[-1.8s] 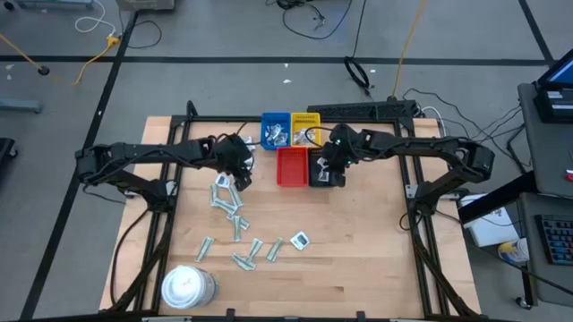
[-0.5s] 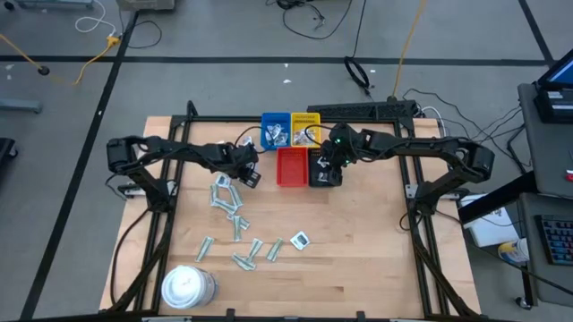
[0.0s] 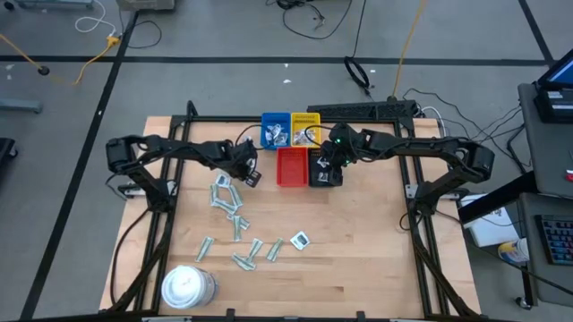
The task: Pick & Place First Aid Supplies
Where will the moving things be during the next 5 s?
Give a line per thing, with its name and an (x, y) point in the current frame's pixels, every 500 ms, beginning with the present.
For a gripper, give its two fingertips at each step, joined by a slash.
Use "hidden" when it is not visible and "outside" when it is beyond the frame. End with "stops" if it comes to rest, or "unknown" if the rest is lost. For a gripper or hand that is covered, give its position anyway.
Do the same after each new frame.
small white square packet: hidden hidden (272, 150) (282, 149) (289, 150) (298, 156) (316, 164) stops
robot's left gripper: (245, 179)/(245, 179) (254, 171)/(254, 171) (274, 149)/(274, 149) (283, 140)/(283, 140) (291, 141)/(291, 141) (289, 147)/(290, 150) (284, 161)/(286, 166) (284, 161)/(286, 166) (284, 161)/(286, 166) (274, 164)/(277, 167) (235, 179)/(240, 180)
robot's right gripper: (318, 167)/(319, 158) (313, 164)/(316, 155) (299, 158)/(301, 149) (289, 151)/(290, 143) (289, 149)/(290, 144) (295, 155)/(295, 155) (320, 164)/(320, 164) (321, 168)/(321, 168) (320, 170)/(320, 165) (312, 168)/(316, 159) (312, 169)/(315, 160)

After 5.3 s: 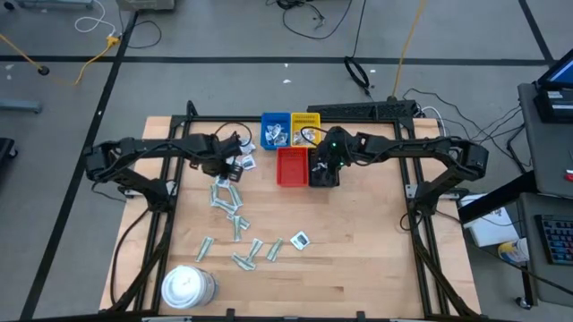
small white square packet: (223, 181) hidden hidden hidden hidden (280, 169) (282, 175) (291, 172) (301, 169) (314, 170) (318, 173)
robot's left gripper: (219, 174)/(225, 175) (222, 183)/(227, 186) (224, 187)/(225, 188) (243, 175)/(243, 175) (266, 176)/(266, 176) (279, 173)/(279, 173) (281, 181)/(281, 181) (281, 180)/(281, 180) (280, 168)/(280, 173) stops
robot's right gripper: (312, 169)/(315, 159) (312, 169)/(315, 159) (312, 169)/(314, 159) (306, 165)/(309, 154) (298, 168)/(298, 158) (288, 172)/(285, 160) (283, 179)/(281, 166) (281, 176)/(281, 175) (300, 168)/(300, 168) (317, 161)/(317, 160) (321, 173)/(321, 172)

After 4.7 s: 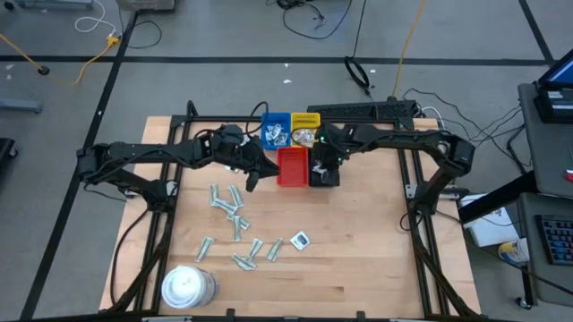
small white square packet: (234, 165) (234, 165) hidden hidden hidden hidden hidden hidden (282, 167) (284, 173) (290, 173)
robot's left gripper: (281, 168)/(281, 173) (280, 165)/(280, 169) (260, 160)/(263, 162) (234, 168)/(239, 170) (234, 167)/(238, 169) (232, 171)/(234, 173) (238, 172)/(238, 172) (267, 170)/(267, 170) (283, 173)/(283, 173) (284, 175)/(284, 175) (283, 168)/(284, 170)
robot's right gripper: (319, 165)/(319, 165) (320, 174)/(320, 169) (311, 167)/(314, 155) (310, 165)/(312, 153) (309, 165)/(312, 153) (310, 165)/(312, 153) (309, 165)/(311, 152) (303, 162)/(305, 150) (289, 163)/(289, 150) (285, 171)/(284, 163) (288, 165)/(288, 165)

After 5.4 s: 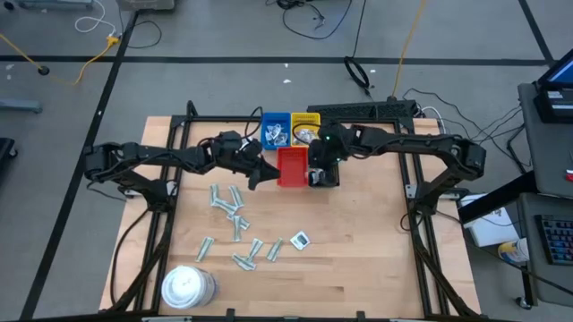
small white square packet: (314, 175) (315, 170) (317, 164) (316, 162) (316, 161) (316, 161) (316, 161) (316, 161) hidden hidden hidden
robot's left gripper: (281, 172)/(281, 176) (280, 172)/(281, 176) (279, 163)/(281, 166) (263, 161)/(268, 163) (244, 154)/(250, 156) (247, 162)/(252, 164) (252, 161)/(260, 167) (247, 157)/(257, 163) (243, 154)/(254, 164) (248, 163)/(255, 169) (255, 172)/(255, 172)
robot's right gripper: (307, 163)/(307, 163) (319, 155)/(319, 155) (318, 158)/(319, 151) (316, 159)/(319, 146) (315, 162)/(317, 150) (314, 163)/(316, 150) (314, 162)/(316, 150) (312, 162)/(315, 149) (307, 158)/(310, 145) stops

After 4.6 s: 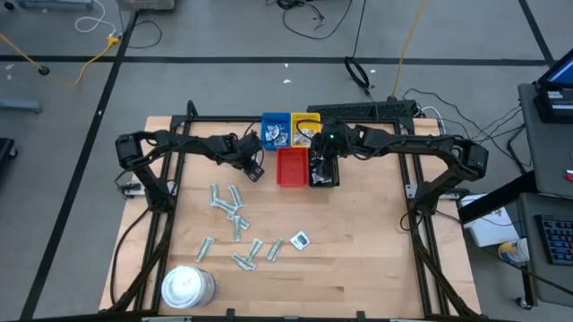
small white square packet: hidden hidden (282, 163) (288, 165) (302, 167) (315, 169) (317, 168) (318, 168) stops
robot's left gripper: (249, 165)/(254, 169) (257, 170)/(258, 170) (286, 164)/(286, 164) (289, 170)/(289, 170) (290, 169)/(290, 170) (284, 170)/(284, 174) (284, 172)/(284, 176) (284, 171)/(284, 176) (284, 170)/(285, 174) (255, 160)/(263, 165) (231, 150)/(242, 151)
robot's right gripper: (307, 158)/(310, 146) (300, 158)/(303, 145) (291, 157)/(293, 145) (287, 163)/(287, 155) (288, 162)/(288, 162) (310, 161)/(310, 161) (322, 155)/(322, 155) (320, 160)/(321, 159) (318, 165)/(319, 154) stops

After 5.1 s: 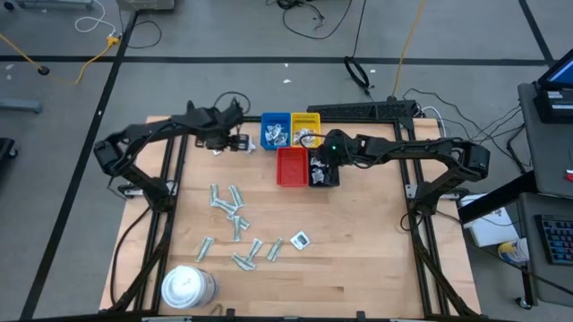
small white square packet: (218, 147) (218, 147) (218, 147) (218, 147) (233, 148) (249, 150) (264, 152) (280, 164) (295, 175) stops
robot's left gripper: (224, 147)/(235, 147) (211, 137)/(222, 136) (215, 143)/(226, 142) (214, 154)/(223, 154) (218, 152)/(220, 152) (232, 152)/(232, 152) (266, 161)/(266, 161) (291, 172)/(291, 172) (291, 181)/(291, 181) (293, 179)/(293, 179) (285, 166)/(286, 169)
robot's right gripper: (316, 164)/(318, 151) (314, 165)/(315, 152) (313, 166)/(314, 153) (314, 167)/(315, 154) (313, 170)/(313, 156) (313, 166)/(313, 152) (311, 161)/(313, 147) (301, 164)/(302, 149) (296, 178)/(294, 163) (294, 174)/(294, 173) (307, 167)/(307, 167)

